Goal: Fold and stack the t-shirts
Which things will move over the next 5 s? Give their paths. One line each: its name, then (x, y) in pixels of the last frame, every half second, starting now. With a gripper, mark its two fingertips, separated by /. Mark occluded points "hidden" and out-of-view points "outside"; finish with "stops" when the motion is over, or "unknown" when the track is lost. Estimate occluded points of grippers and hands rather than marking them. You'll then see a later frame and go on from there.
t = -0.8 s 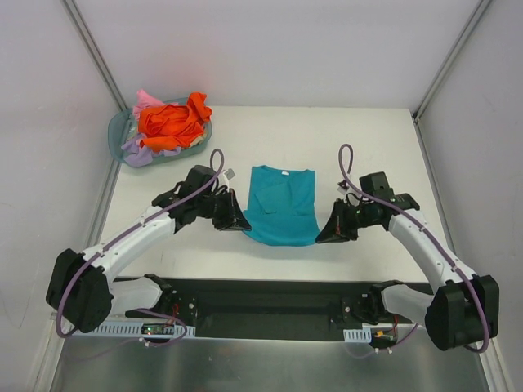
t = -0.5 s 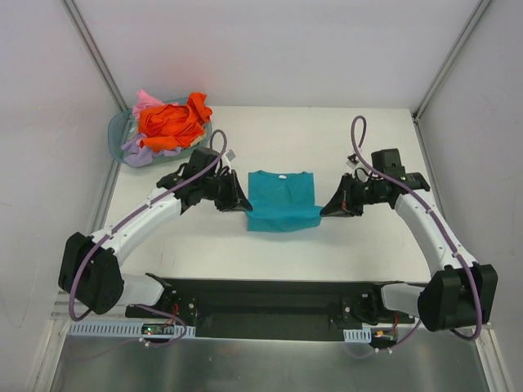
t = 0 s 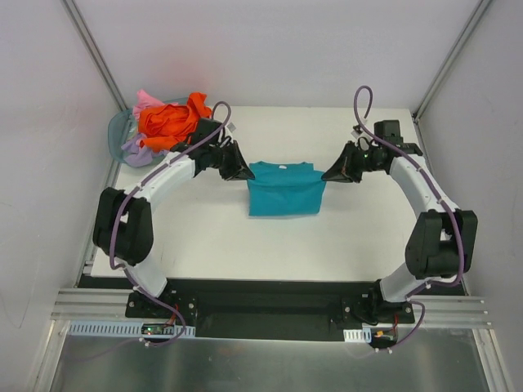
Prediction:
teal t-shirt: (285, 189) (288, 182) (288, 180) (281, 194) (275, 207) (273, 212) (269, 212) (264, 213) (261, 214) stops
robot's left gripper: (253, 176)/(254, 176) (250, 159)/(261, 151) (253, 156)/(271, 144) (265, 207)/(284, 197) (247, 211)/(270, 205) (240, 194)/(254, 189) (248, 191)/(248, 191) (232, 195)/(232, 195) (215, 202)/(235, 194) (195, 194)/(220, 184) (170, 206)/(197, 193)
robot's right gripper: (323, 178)/(323, 178) (320, 157)/(329, 163) (311, 162)/(330, 171) (297, 195)/(316, 203) (307, 197)/(329, 199) (302, 181)/(318, 185) (301, 188)/(301, 188) (294, 186)/(294, 186) (281, 184)/(298, 184) (299, 176)/(325, 176) (286, 205)/(308, 206)

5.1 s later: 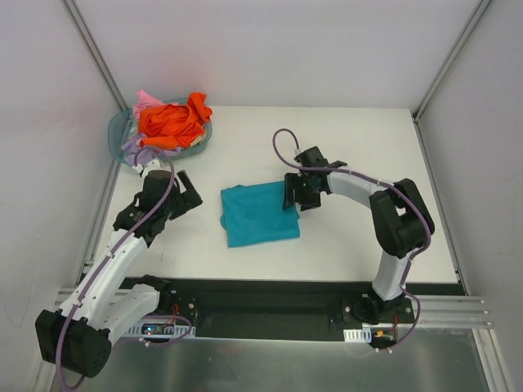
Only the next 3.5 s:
teal t-shirt: (260, 214) (263, 213) (324, 175) (360, 149) (379, 135) (379, 131) stops
robot's left gripper: (171, 209)/(198, 196) (171, 210)/(198, 197) (170, 206)/(197, 193) (171, 196)/(198, 183) (169, 182)/(197, 171) (161, 164)/(191, 153) (161, 164)/(191, 152) (171, 189)/(199, 176)
robot's right gripper: (285, 208)/(301, 209) (288, 209)/(288, 209) (356, 177)/(356, 177) (386, 150)/(386, 150) (403, 130)/(405, 130) (394, 120)/(415, 126) (394, 105)/(421, 110) (342, 184)/(366, 190)

